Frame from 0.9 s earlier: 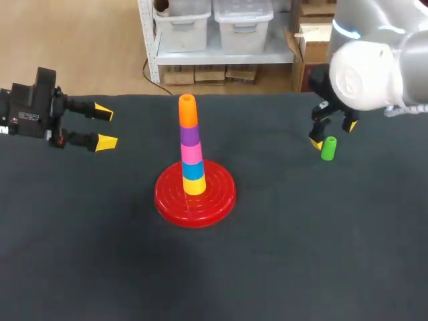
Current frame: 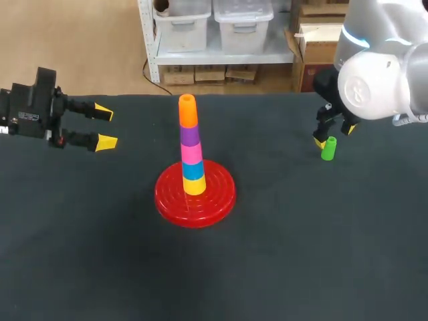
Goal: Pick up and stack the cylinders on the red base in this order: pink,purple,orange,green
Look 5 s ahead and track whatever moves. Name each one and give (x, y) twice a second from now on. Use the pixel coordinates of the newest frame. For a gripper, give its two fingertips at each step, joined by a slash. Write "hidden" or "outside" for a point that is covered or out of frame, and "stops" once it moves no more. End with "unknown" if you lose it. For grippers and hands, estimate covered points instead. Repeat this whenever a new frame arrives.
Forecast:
green cylinder: (329, 148) (329, 147) (311, 128) (259, 80) (214, 64) (201, 78) (191, 86) (188, 85) stops
right gripper: (322, 148)/(348, 134) (323, 146)/(342, 136) (307, 126)/(317, 119) (255, 79)/(262, 72) (212, 60)/(208, 51) (199, 75)/(189, 66) (190, 84)/(176, 76) (186, 84)/(173, 77) stops

